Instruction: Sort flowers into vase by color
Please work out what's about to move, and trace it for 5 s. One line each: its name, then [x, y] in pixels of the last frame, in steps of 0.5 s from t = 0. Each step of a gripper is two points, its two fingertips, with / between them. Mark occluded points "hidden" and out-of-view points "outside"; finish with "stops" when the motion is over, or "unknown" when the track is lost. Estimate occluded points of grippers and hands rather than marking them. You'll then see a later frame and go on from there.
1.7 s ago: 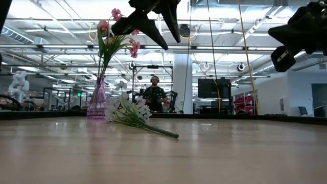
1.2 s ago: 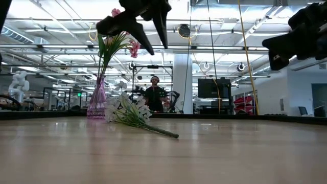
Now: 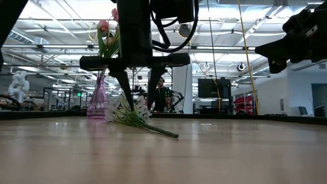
white flower bunch: [134, 116] [135, 116] [136, 116] [140, 115] [143, 91] [135, 16] [112, 12] [90, 9] [84, 13] [85, 18] [91, 28]
robot's left gripper: [133, 109]/[148, 108] [137, 110]/[150, 109] [132, 128]/[146, 128] [132, 133]/[139, 133] [124, 109]/[125, 110] [127, 21]/[127, 21] [115, 15]/[115, 14] [90, 6]/[90, 6] [86, 11]/[87, 11] [90, 21]/[90, 21] [96, 37]/[96, 37]

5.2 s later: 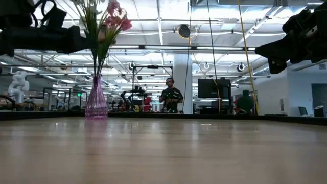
white flower bunch: [94, 35] [96, 48] stops
robot's left gripper: [97, 43]/[97, 43] [98, 61]/[99, 61] [98, 66]/[99, 66] [99, 65]/[102, 65] [100, 61]/[102, 61] [94, 61]/[96, 60] [95, 55]/[94, 52] [92, 52]/[88, 47] [93, 56]/[90, 52] [88, 63]/[83, 59] [84, 45]/[79, 40]

